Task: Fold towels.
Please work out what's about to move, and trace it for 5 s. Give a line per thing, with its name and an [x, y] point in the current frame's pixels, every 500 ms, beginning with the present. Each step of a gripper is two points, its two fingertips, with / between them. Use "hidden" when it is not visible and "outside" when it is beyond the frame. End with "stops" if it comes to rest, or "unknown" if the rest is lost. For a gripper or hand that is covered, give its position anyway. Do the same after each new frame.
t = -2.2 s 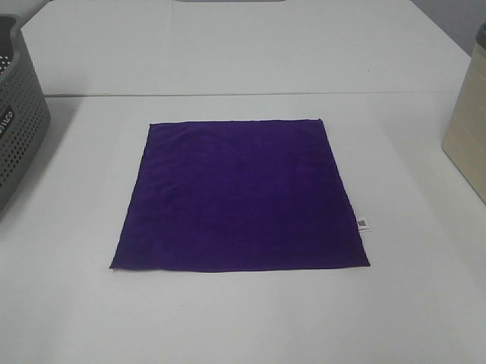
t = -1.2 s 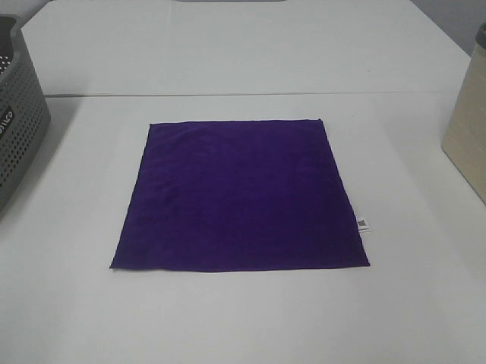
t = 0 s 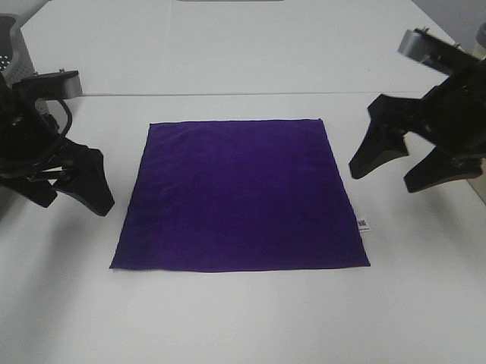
purple towel: [239, 196] [239, 196] [239, 196] [239, 196] [239, 196] [239, 196] [238, 196] [238, 195] [240, 188] [243, 182] [241, 159]
left gripper: [107, 210]/[50, 202] [134, 221]/[84, 222] [161, 233]/[117, 242] [145, 243]/[99, 254] [145, 243]/[98, 254] [141, 246]/[92, 257] [159, 243]/[110, 252] [174, 239]/[128, 246] [176, 232]/[148, 237] [178, 225]/[167, 228] [193, 161]/[185, 163]
right gripper: [354, 174]/[409, 187] [348, 206]/[400, 217] [342, 237]/[390, 246] [327, 230]/[370, 243] [326, 230]/[369, 244] [330, 234]/[373, 246] [315, 228]/[359, 240] [303, 221]/[345, 233] [305, 210]/[332, 217] [307, 200]/[319, 202] [298, 144]/[306, 145]

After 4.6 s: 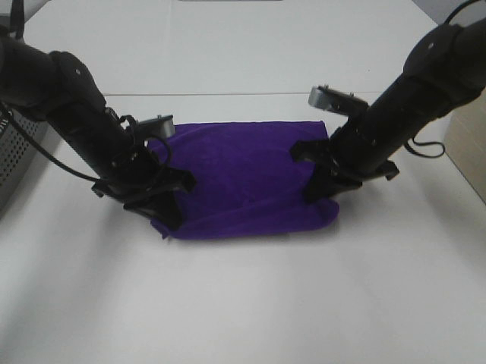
purple towel: [243, 180] [240, 153] [240, 139] [242, 138] [243, 139] [243, 138] [243, 137] [243, 137] [254, 139] [261, 138] [291, 122]
left gripper: [178, 224]/[171, 226] [196, 146]/[189, 147] [204, 110]/[195, 111] [203, 120]/[194, 122] [198, 131]/[181, 132] [184, 127]/[143, 122] [165, 121]/[123, 125] [177, 123]/[145, 135] [220, 135]/[205, 142] [210, 139]/[201, 142] [272, 99]/[264, 104]
right gripper: [308, 198]/[316, 199] [296, 131]/[304, 131] [298, 107]/[306, 108] [303, 114]/[310, 115] [303, 117]/[317, 118] [302, 105]/[340, 106] [311, 101]/[356, 102] [315, 103]/[361, 104] [316, 103]/[362, 105] [322, 93]/[369, 94] [337, 36]/[390, 38]

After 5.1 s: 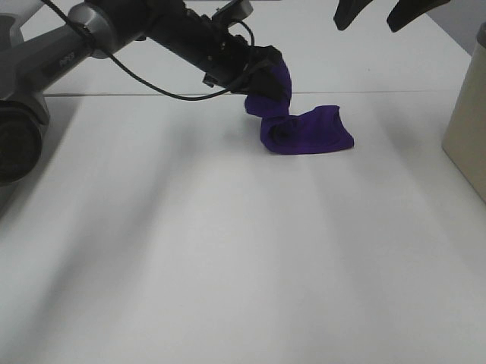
purple towel: [296, 120] [310, 118] [313, 120] [317, 124] [317, 125] [317, 125] [317, 125] [321, 128] [322, 128] [322, 128] [332, 128]
left gripper: [283, 92]/[275, 97] [325, 88]/[320, 94] [343, 86]/[337, 94] [351, 60]/[343, 69] [281, 7]/[255, 18] [200, 4]/[177, 4] [213, 15]/[185, 22] [213, 16]/[185, 24] [212, 18]/[185, 25] [210, 20]/[182, 27] [207, 25]/[179, 30]
right gripper: [339, 27]/[393, 29] outside outside outside [341, 8]/[382, 9] [271, 65]/[304, 69] [280, 101]/[311, 105] [311, 103]/[335, 110] [313, 59]/[332, 72] [273, 90]/[297, 98] [268, 115]/[294, 119]

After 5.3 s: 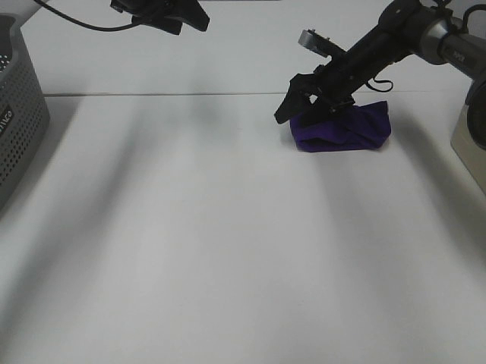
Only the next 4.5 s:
left gripper: [206, 27]/[178, 32] [205, 29]/[177, 34] [204, 31]/[176, 36] [203, 33]/[174, 38] [191, 34]/[158, 37] [117, 29]/[67, 18] [49, 21]/[0, 6] outside outside outside
right gripper: [278, 119]/[304, 123] [288, 116]/[312, 122] [299, 112]/[320, 121] [310, 89]/[333, 101] [320, 35]/[352, 52] outside outside outside outside outside

